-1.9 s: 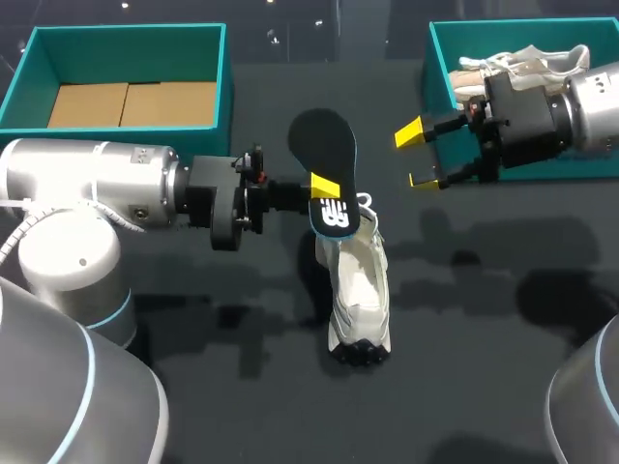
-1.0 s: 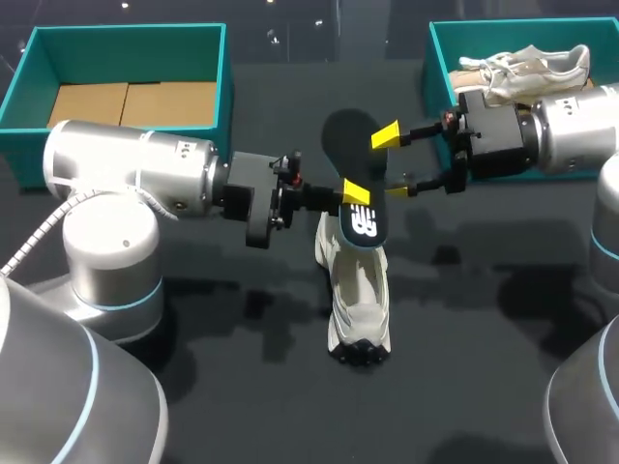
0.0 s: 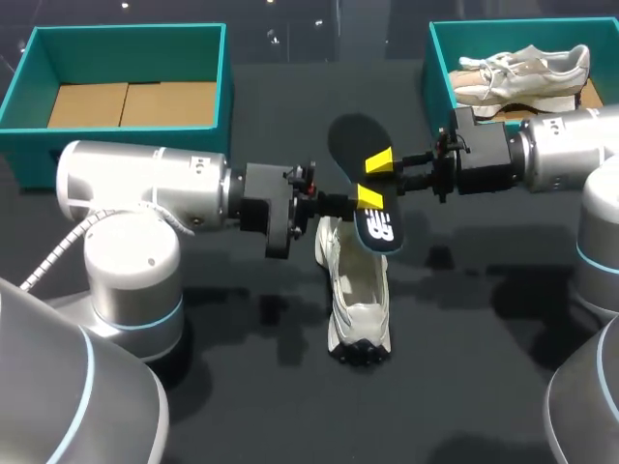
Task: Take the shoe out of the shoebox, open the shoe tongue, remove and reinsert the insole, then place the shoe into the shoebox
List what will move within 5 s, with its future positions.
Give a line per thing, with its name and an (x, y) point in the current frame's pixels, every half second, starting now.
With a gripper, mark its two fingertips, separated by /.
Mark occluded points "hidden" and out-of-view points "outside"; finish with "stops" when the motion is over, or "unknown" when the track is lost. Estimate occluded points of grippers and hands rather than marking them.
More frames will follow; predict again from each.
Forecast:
black insole with white logo: (367, 181) (367, 180) (371, 184) (378, 192) stops
robot's left gripper: (382, 206)/(381, 208) (383, 209)/(382, 211) (367, 191)/(361, 211) (326, 155)/(303, 197) (322, 132)/(294, 173) (338, 97)/(293, 132) (363, 76)/(306, 101) (398, 75)/(335, 92) (408, 77)/(345, 84) (413, 83)/(352, 86) (406, 64)/(342, 76)
robot's right gripper: (365, 168)/(367, 181) (364, 174)/(365, 177) (367, 179)/(367, 181) (374, 189)/(374, 191) stops

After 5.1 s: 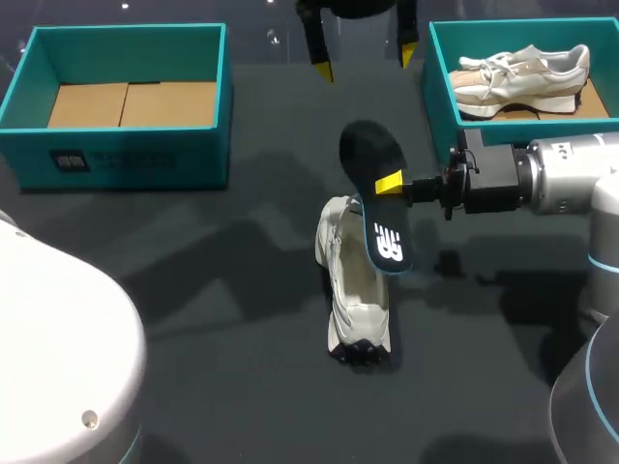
black insole with white logo: (378, 192) (378, 192) (378, 192) (378, 192) (378, 192) (369, 187) (362, 185) (356, 189) (351, 191) stops
robot's left gripper: (397, 66)/(333, 81) (353, 74)/(296, 101) (328, 82)/(281, 122) (307, 85)/(276, 135) (297, 97)/(281, 149) (300, 121)/(292, 169) (318, 135)/(313, 180) (339, 156)/(336, 179) (353, 161)/(350, 179) (362, 164)/(360, 177) (363, 170)/(363, 173)
robot's right gripper: (374, 189)/(375, 191) (374, 189)/(374, 191) (374, 189)/(374, 191) (374, 189)/(374, 191) (375, 188)/(375, 190) (365, 181)/(366, 184) (358, 180)/(358, 183) (351, 182)/(351, 185) (347, 184)/(346, 186) stops

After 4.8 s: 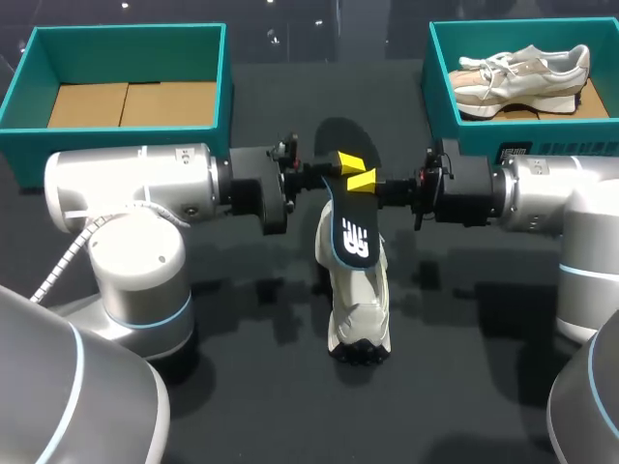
black insole with white logo: (350, 191) (345, 192) (324, 206) (315, 211) (315, 225) (317, 241) (315, 241) (327, 258) (335, 284) (341, 302) (345, 306)
robot's left gripper: (363, 169)/(363, 172) (358, 168)/(358, 171) (338, 179)/(338, 181) (327, 184)/(327, 187) (325, 196)/(324, 199) (334, 222)/(333, 225) (331, 220)/(329, 223) (343, 240)/(341, 244) (346, 278)/(345, 282) (346, 294)/(345, 298) (354, 301)/(353, 305)
robot's right gripper: (346, 185)/(346, 188) (358, 183)/(357, 203) (409, 192)/(400, 214) (414, 201)/(406, 218) (449, 228)/(440, 224) (460, 264)/(452, 240) (456, 276)/(447, 252) (453, 299)/(442, 260) (439, 322)/(429, 271) (426, 325)/(426, 272) (413, 322)/(414, 272)

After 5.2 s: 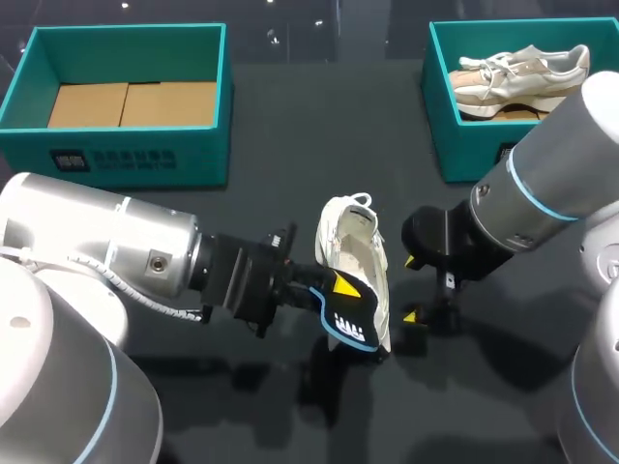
black insole with white logo: (347, 308) (351, 306) (353, 302) (357, 295) (365, 287) (375, 289) (386, 287) (387, 284) (381, 280) (374, 281) (367, 283)
robot's left gripper: (357, 299)/(356, 302) (359, 297)/(358, 301) (360, 295)/(359, 299) (364, 290)/(363, 294) (376, 285)/(376, 289) (387, 288)/(387, 291) (395, 287)/(395, 291) (395, 284)/(395, 288) (393, 283)/(393, 287) (388, 282)/(387, 285) (379, 281)/(378, 285)

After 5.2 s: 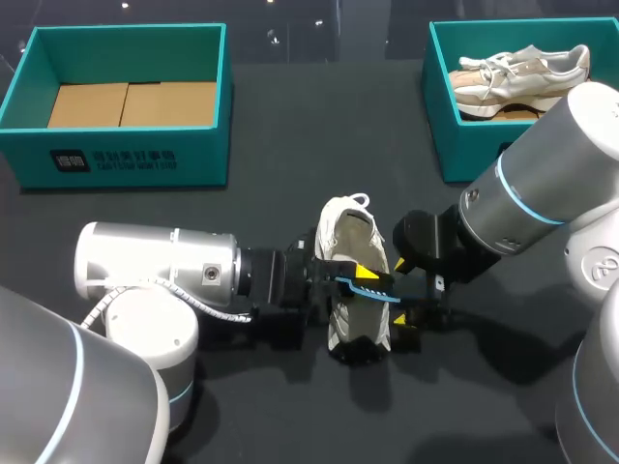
black insole with white logo: (365, 282) (364, 281) (363, 279) (362, 280) (366, 284) (369, 281) (368, 278) (366, 275) (366, 272) (367, 269) (366, 274)
robot's left gripper: (377, 282)/(376, 285) (374, 283)/(373, 286) (370, 278)/(369, 281) (371, 276)/(371, 280) (374, 266)/(373, 285) (375, 272)/(374, 289) (374, 285)/(374, 289) (372, 282)/(372, 285) (367, 279)/(367, 282) (375, 272)/(373, 287) (376, 287)/(375, 294)

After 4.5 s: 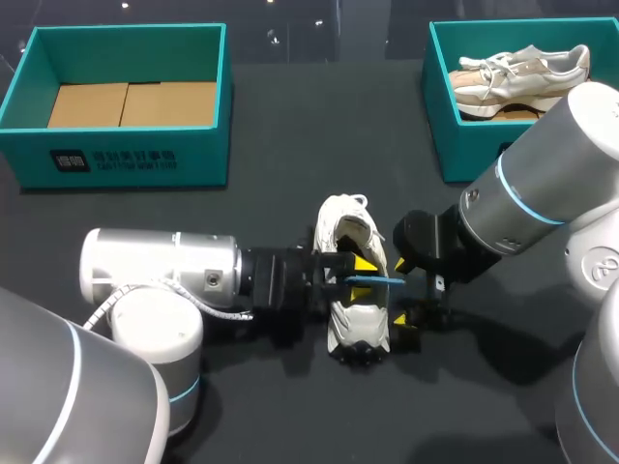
robot's left gripper: (375, 272)/(373, 287) (376, 287)/(375, 294) (366, 286)/(366, 289) (365, 281)/(365, 284) (374, 274)/(371, 294) (369, 293)/(368, 296) (362, 279)/(361, 282) (374, 270)/(371, 285) (368, 272)/(362, 295) (362, 287)/(361, 290) (355, 273)/(354, 275)

